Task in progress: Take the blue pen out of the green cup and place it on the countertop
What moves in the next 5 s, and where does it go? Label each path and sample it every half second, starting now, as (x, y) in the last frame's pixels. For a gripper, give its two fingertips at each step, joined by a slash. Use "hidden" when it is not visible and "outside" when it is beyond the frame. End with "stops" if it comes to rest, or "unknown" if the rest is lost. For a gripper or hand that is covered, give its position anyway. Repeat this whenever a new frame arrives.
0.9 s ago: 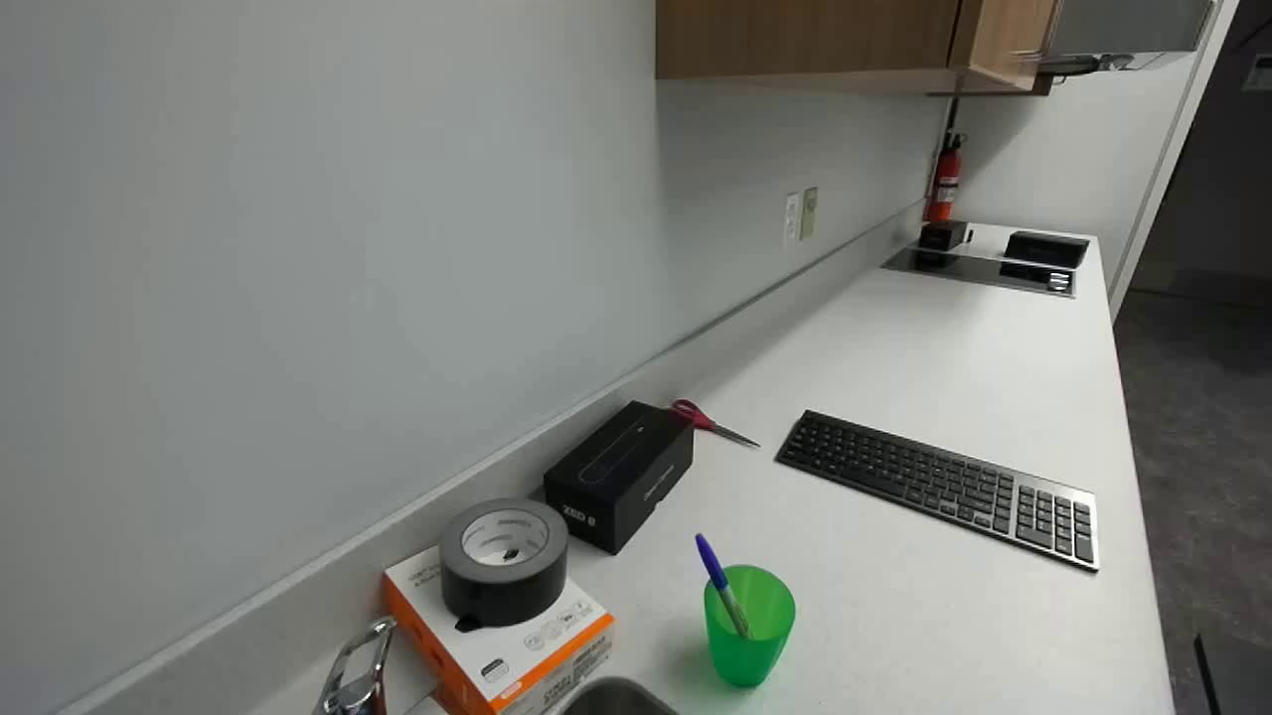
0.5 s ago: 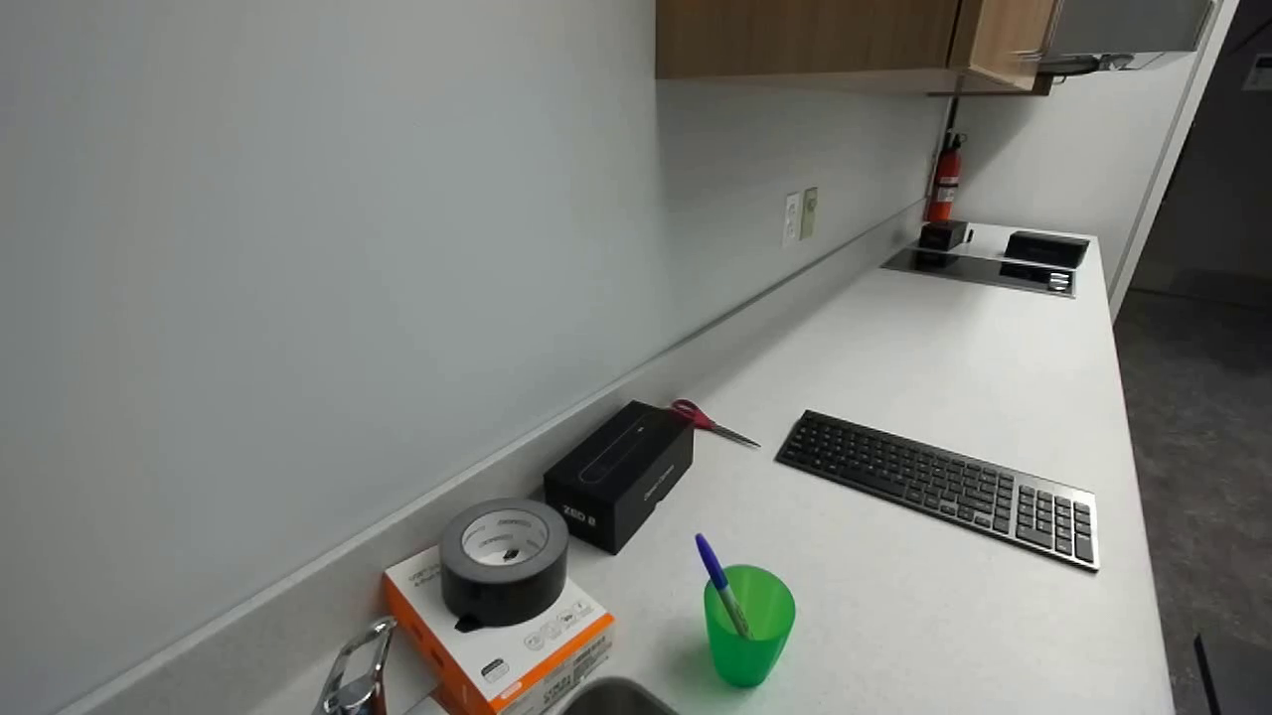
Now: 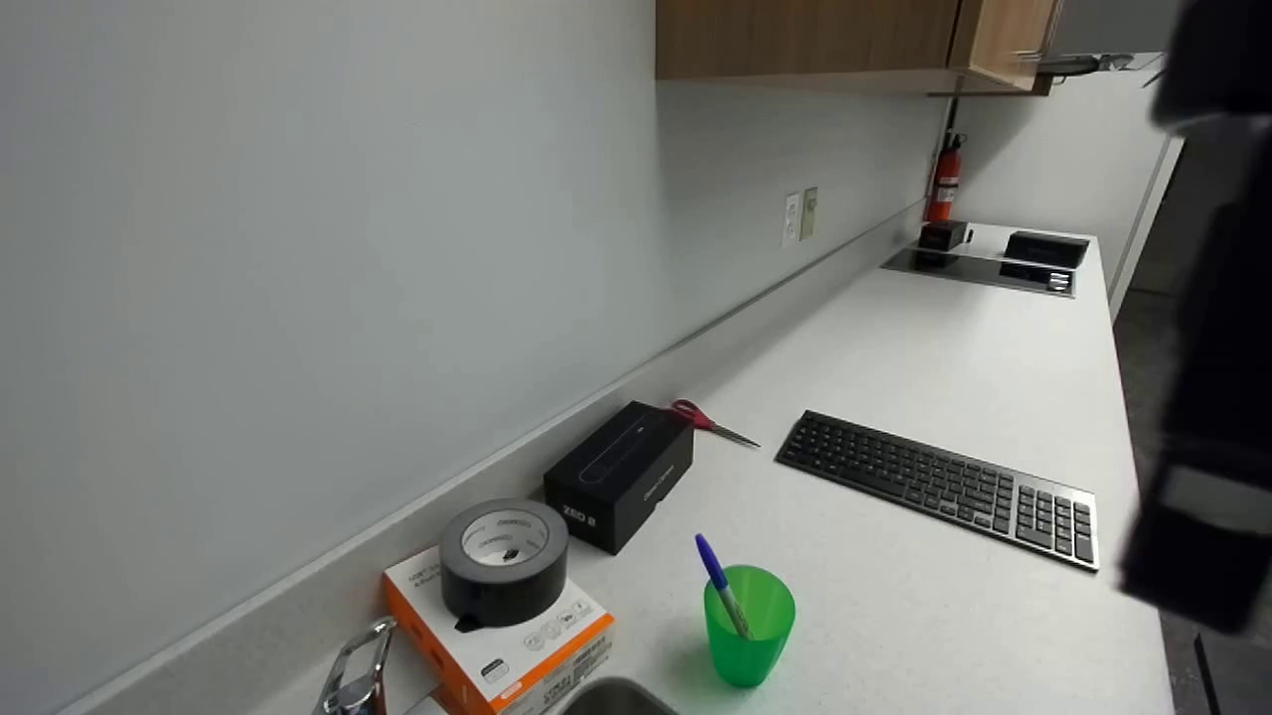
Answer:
blue pen: (725, 590) (725, 590) (725, 590) (725, 590) (726, 590) (730, 591) (729, 588) (720, 577) (743, 572) (766, 568) (780, 564)
green cup: (749, 626) (749, 626) (749, 626) (749, 626) (750, 625) (751, 624) (741, 628) (712, 639) stops
gripper: (1198, 482)/(1176, 582) (877, 493)/(788, 534) (856, 502)/(767, 541) (831, 514)/(743, 549) (798, 546)/(714, 577) (755, 555)/(688, 578) (711, 556)/(693, 562) (704, 503)/(690, 506) (775, 430)/(762, 431) (799, 504)/(786, 506) (774, 490)/(741, 496)

